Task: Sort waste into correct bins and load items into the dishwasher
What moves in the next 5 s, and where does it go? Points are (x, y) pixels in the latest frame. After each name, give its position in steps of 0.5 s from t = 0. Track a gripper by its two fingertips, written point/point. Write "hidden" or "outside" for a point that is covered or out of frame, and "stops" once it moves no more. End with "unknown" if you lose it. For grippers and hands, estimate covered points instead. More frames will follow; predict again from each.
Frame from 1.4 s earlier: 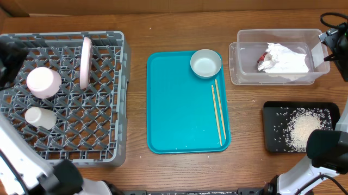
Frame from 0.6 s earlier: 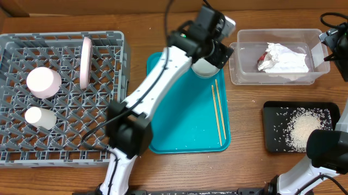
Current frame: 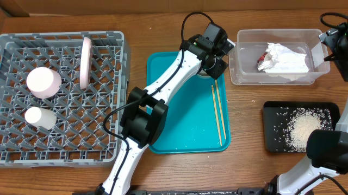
small grey bowl: (206, 63) (206, 63) (206, 63) (206, 64) (205, 64) hidden hidden (19, 62) (16, 81) (13, 86) (15, 84)
robot's left gripper: (212, 63)/(222, 71) (212, 68)/(221, 75) (212, 71)/(219, 77) (209, 73)/(215, 77) (212, 72)/(212, 72) (195, 10)/(195, 10) outside outside (14, 69)/(14, 69) (1, 76)/(1, 76) (2, 73)/(2, 73)

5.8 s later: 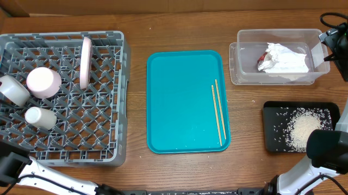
small grey bowl: (14, 90) (13, 97) (12, 102) (12, 105) (12, 108) (12, 111) stops
robot's left gripper: outside (2, 107)/outside outside (3, 81)/(3, 81) (4, 102)/(4, 101) (1, 117)/(1, 117) outside (45, 42)/(63, 24) (162, 47)/(183, 42) (205, 85)/(222, 83) (210, 97)/(222, 96)

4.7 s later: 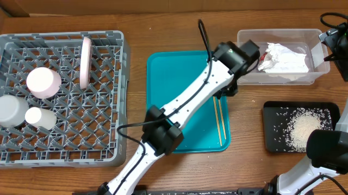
wooden chopstick: (216, 115) (216, 115) (216, 115) (216, 115) (215, 117) (190, 97) (147, 71) (102, 78) (110, 83) (112, 93) (112, 93)
robot's left gripper: (207, 94)/(220, 93) (211, 98)/(222, 97) (210, 101)/(221, 100) (210, 106)/(217, 105) (215, 107)/(215, 107) (200, 95)/(200, 95) (139, 44)/(139, 44) (102, 62)/(102, 62) (112, 69)/(112, 69) (98, 71)/(124, 68) (122, 44)/(141, 40)

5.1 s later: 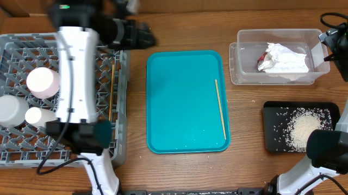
wooden chopstick: (220, 109) (220, 109) (220, 109) (216, 107) (212, 105) (198, 93) (145, 72) (109, 84) (105, 86) hidden hidden
robot's left gripper: (143, 45)/(162, 43) (201, 79)/(221, 78) (211, 95)/(225, 94) (211, 101)/(223, 99) (213, 104)/(213, 104) (202, 78)/(202, 78) (127, 45)/(127, 45) (115, 74)/(115, 74) (107, 73)/(107, 73) (103, 77)/(116, 77) (107, 53)/(124, 51)

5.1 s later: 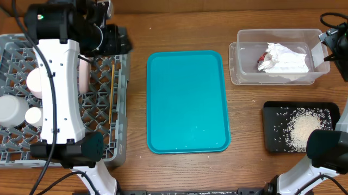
robot's left gripper: (111, 49)/(136, 45) (175, 60)/(197, 60) (198, 77)/(225, 90) (175, 70)/(207, 79) (159, 67)/(192, 71) (133, 62)/(165, 57) stops
robot's right gripper: (331, 46)/(347, 74) (331, 46)/(347, 74) (331, 46)/(347, 74) (319, 44)/(335, 73) (270, 52)/(294, 73) (242, 108)/(274, 119) (235, 112)/(266, 124) (234, 104)/(265, 112) (244, 99)/(269, 102) (248, 108)/(272, 105) (257, 108)/(283, 104)

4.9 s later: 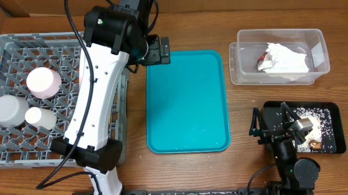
robot's left gripper: (134, 62)/(165, 58) (134, 62)/(165, 58) (134, 62)/(165, 58) (134, 62)/(165, 58) (134, 61)/(165, 59) (131, 79)/(162, 84) (123, 107)/(151, 113) (110, 114)/(140, 117) (105, 116)/(134, 116) (102, 115)/(130, 114) (101, 114)/(130, 115)
robot's right gripper: (255, 108)/(281, 104) (260, 108)/(286, 109) (261, 109)/(289, 109) stops

